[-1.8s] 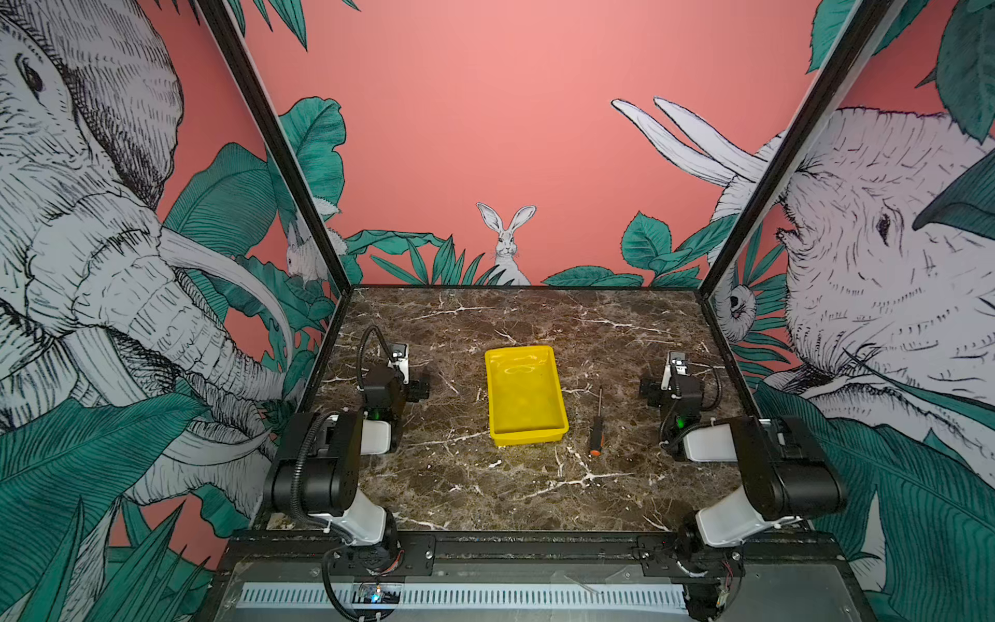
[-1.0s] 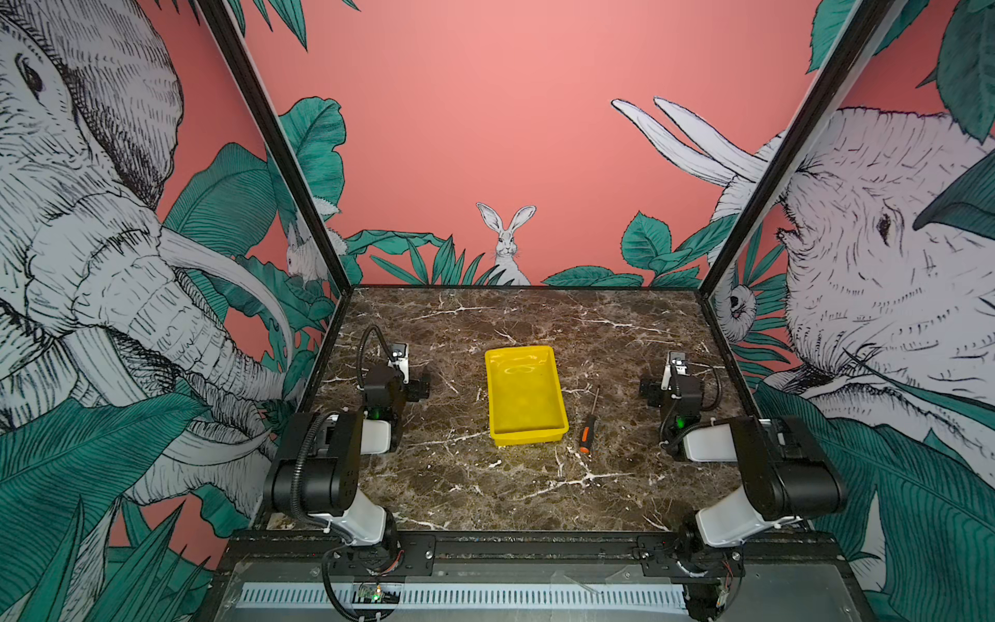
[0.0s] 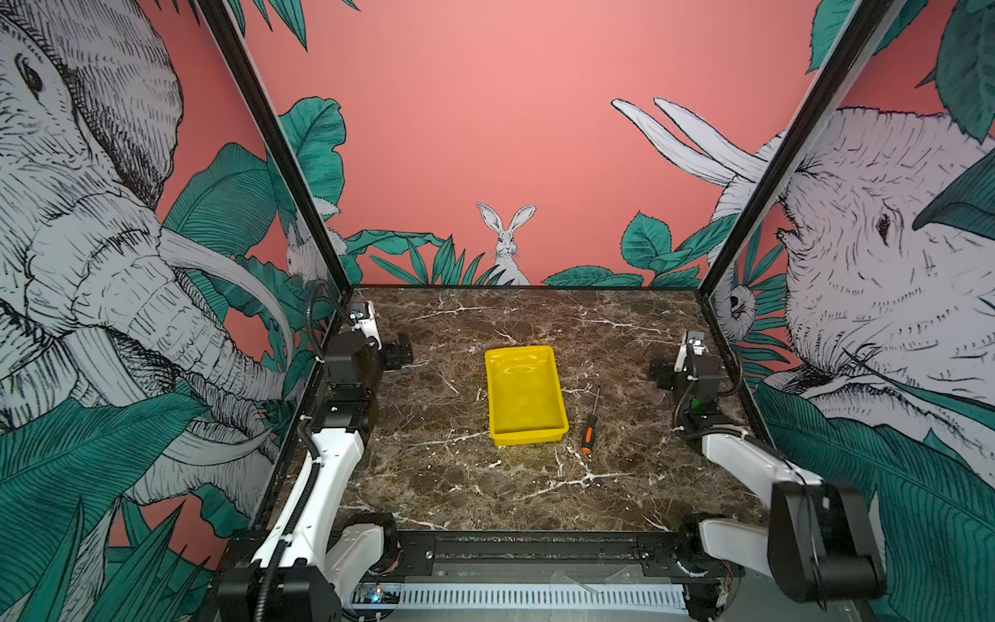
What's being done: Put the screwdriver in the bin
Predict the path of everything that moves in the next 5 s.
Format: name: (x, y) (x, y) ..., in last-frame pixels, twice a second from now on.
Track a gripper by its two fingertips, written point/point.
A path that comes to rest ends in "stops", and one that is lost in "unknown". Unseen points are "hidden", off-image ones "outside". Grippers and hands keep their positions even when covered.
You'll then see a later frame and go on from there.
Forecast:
left gripper: (410, 361)/(410, 344) (425, 387)/(426, 367) (435, 400)/(437, 379) (442, 404)/(446, 382) (450, 407)/(457, 385) (454, 411)/(463, 388) (457, 415)/(468, 390) stops
right gripper: (650, 379)/(650, 365) (622, 402)/(621, 384) (599, 421)/(597, 401) (585, 431)/(585, 412) (584, 435)/(587, 417) (588, 440)/(589, 424) (592, 445)/(592, 430) (591, 429)/(590, 415) (576, 410)/(574, 397) (544, 416)/(541, 405) (530, 425)/(527, 414)

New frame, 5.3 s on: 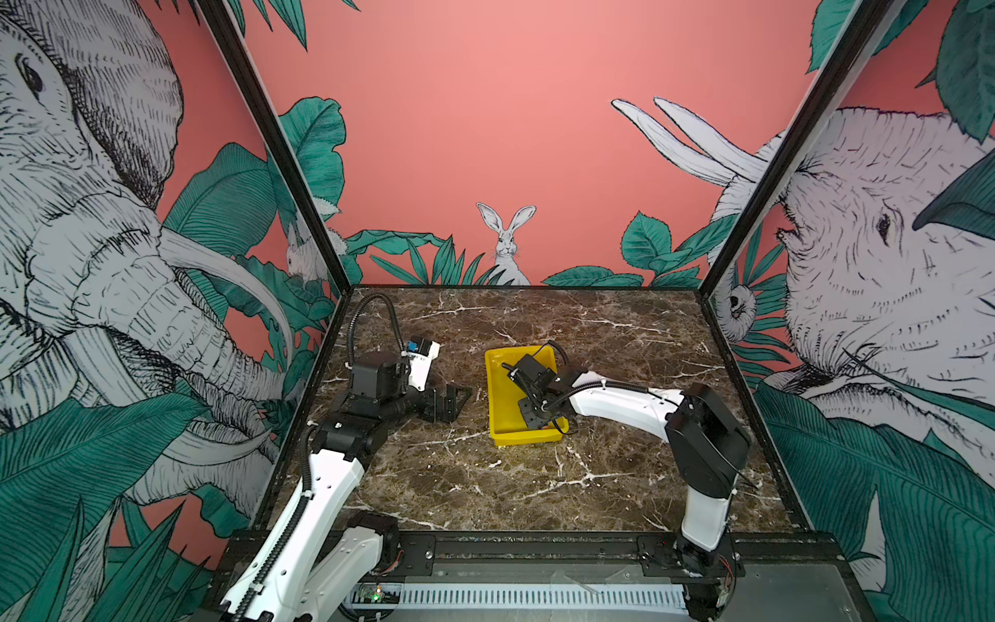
left gripper: (457, 418)/(471, 392) (457, 419)/(470, 392) (454, 420)/(466, 393) (447, 420)/(457, 393) (438, 411)/(441, 389) (427, 400)/(429, 382) stops
right gripper: (530, 425)/(527, 414) (531, 413)/(524, 395) (552, 395)/(546, 373) (616, 392)/(610, 367) (642, 399)/(639, 376) (641, 404)/(638, 383) (638, 406)/(635, 387) (634, 406)/(631, 390) (629, 403)/(628, 388) (632, 399)/(631, 385) (637, 397)/(636, 383)

